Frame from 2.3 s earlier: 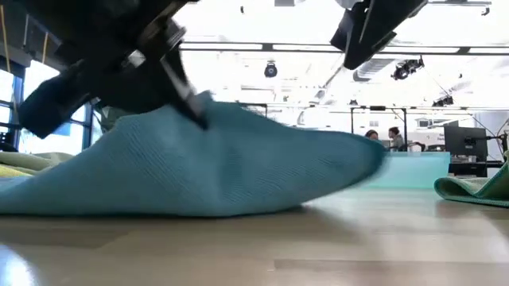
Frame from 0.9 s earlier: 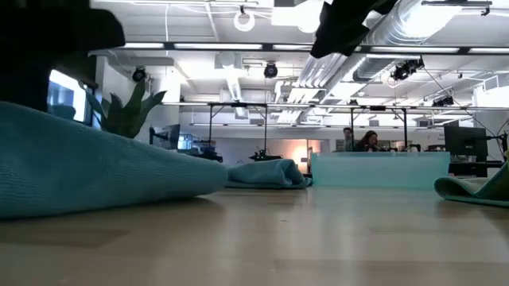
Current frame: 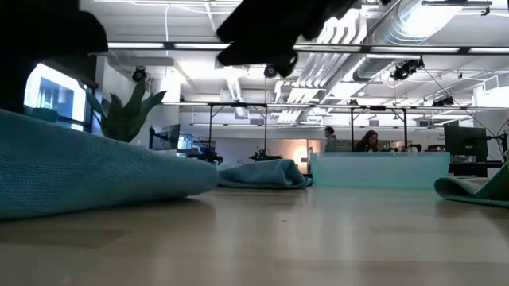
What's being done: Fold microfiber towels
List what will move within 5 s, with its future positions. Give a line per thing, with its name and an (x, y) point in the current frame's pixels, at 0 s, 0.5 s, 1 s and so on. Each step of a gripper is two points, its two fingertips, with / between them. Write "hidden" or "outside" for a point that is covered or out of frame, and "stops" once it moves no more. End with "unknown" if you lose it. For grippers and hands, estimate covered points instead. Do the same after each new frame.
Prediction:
blue microfiber towel: (60, 167) (60, 169) (60, 172) (60, 175) (128, 186) (155, 191) (155, 191) (156, 195) (159, 203) stops
robot's left gripper: (5, 124)/(5, 124) (6, 128)/(6, 128) (6, 128)/(7, 129) outside outside outside/(13, 80) (141, 78)/(160, 46) (111, 197)/(137, 158) (112, 105)/(127, 29) (133, 74)/(138, 47) (49, 102)/(19, 94)
robot's right gripper: (216, 39)/(217, 61) (164, 125)/(175, 134) (175, 184)/(186, 187) (187, 199)/(197, 201) (244, 216)/(247, 218) (243, 105)/(247, 121) (224, 182)/(229, 184) (218, 196)/(225, 197) (211, 142)/(218, 153) (284, 113)/(296, 134) (483, 121)/(470, 142)

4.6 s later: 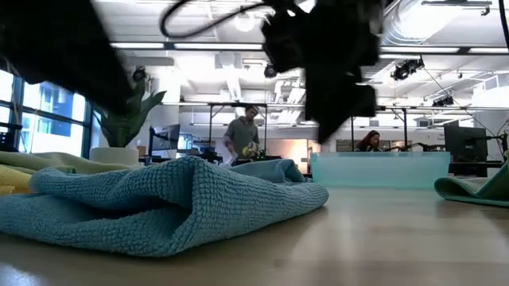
blue microfiber towel: (159, 205) (159, 205) (159, 205) (159, 205) (159, 205) (160, 206) (164, 206) (185, 202) (220, 199) (260, 185) (299, 161)
robot's left gripper: (117, 96)/(117, 77) (46, 88)/(14, 82) (37, 39)/(20, 25) (123, 92)/(124, 76) (140, 159)/(141, 147) (137, 192)/(139, 182) (144, 191)/(147, 182) (148, 191)/(153, 181) (159, 145)/(164, 123) (183, 29)/outside (190, 19)/outside
robot's right gripper: (317, 124)/(327, 145) outside/(491, 137) (459, 42)/(458, 69) (339, 89)/(358, 119) (313, 137)/(350, 176) (280, 177)/(326, 217) (266, 177)/(305, 214) (284, 197)/(285, 199) (290, 190)/(291, 190) (310, 137)/(310, 137) (331, 116)/(331, 116)

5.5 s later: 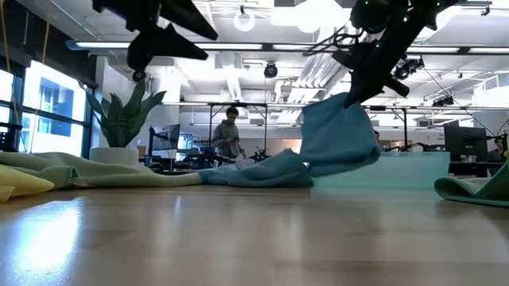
blue microfiber towel: (338, 138) (339, 136) (338, 151) (347, 157) (358, 162) (372, 170) (384, 177) stops
robot's left gripper: (208, 46)/(217, 28) (216, 60)/(226, 46) (222, 65)/(230, 52) (223, 40)/(226, 26) (216, 37)/(218, 24) (216, 37)/(218, 23) (215, 39)/(219, 26) (201, 59)/(207, 46) (203, 4)/outside (131, 39)/(127, 15) (15, 99)/(19, 89)
robot's right gripper: (346, 109)/(346, 109) (348, 107)/(348, 107) (353, 123)/(353, 123) (359, 136)/(359, 136) (376, 140)/(376, 140) (390, 148)/(415, 147) (357, 127)/(381, 133) (312, 92)/(327, 103) (304, 76)/(313, 87) stops

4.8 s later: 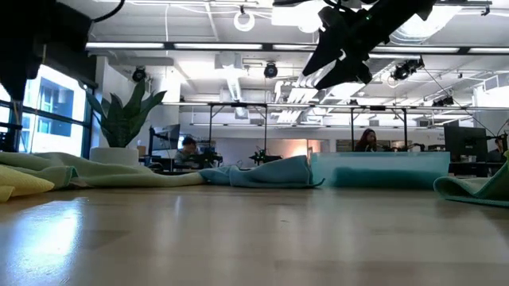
yellow microfiber towel: (10, 182) (10, 182) (12, 182) (14, 181) (91, 142) (182, 106) (246, 118) (302, 127) (318, 126) (310, 122) (308, 118)
robot's left gripper: (13, 87)/(15, 71) outside outside (13, 173)/(12, 180) (85, 98)/(85, 98) outside outside outside outside outside outside
robot's right gripper: (303, 75)/(314, 88) (303, 76)/(314, 89) (304, 77)/(315, 89) (304, 77)/(315, 90) (304, 77)/(315, 90) (304, 77)/(316, 90) (301, 73)/(313, 87) (308, 1)/(298, 35) outside/(278, 15) (291, 8)/(271, 32) (292, 27)/(275, 44)

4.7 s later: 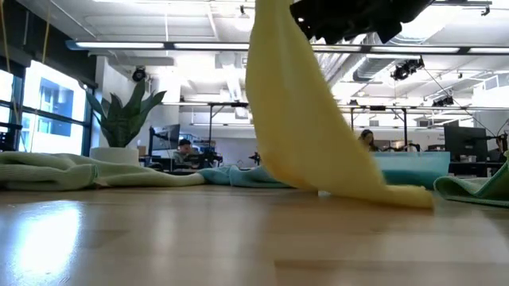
yellow microfiber towel: (306, 121) (299, 115) (274, 106) (263, 102) (229, 113) (243, 110) (270, 105) (264, 110) (254, 100) (265, 98) (276, 95)
robot's right gripper: (287, 12)/(268, 35) (290, 28)/(277, 42) (285, 33)/(277, 42) (282, 44)/(280, 46) (286, 39)/(286, 39) outside outside (330, 28)/(330, 28) (306, 12)/(306, 12) (327, 24)/(327, 24) (392, 1)/(392, 2)

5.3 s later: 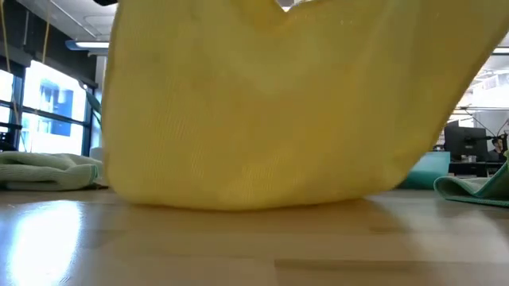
yellow microfiber towel: (282, 94) (282, 105) (258, 143) (263, 169) (255, 177) (252, 182) (247, 185) (247, 189) (254, 193) stops
robot's left gripper: outside outside (165, 1)/(165, 1) (196, 84)/(196, 84) (192, 108)/(192, 108) (164, 124)/(164, 124) (160, 145)/(160, 145) (159, 145)/(160, 145) (150, 142)/(162, 149) (119, 104)/(123, 109) (104, 73)/(116, 61)
robot's right gripper: outside outside (424, 62)/(424, 62) (364, 132)/(364, 132) (334, 148)/(334, 148) (324, 162)/(324, 162) (304, 159)/(304, 159) (319, 189)/(319, 189) (308, 169)/(299, 169) (322, 119)/(314, 126) (325, 77)/(325, 86)

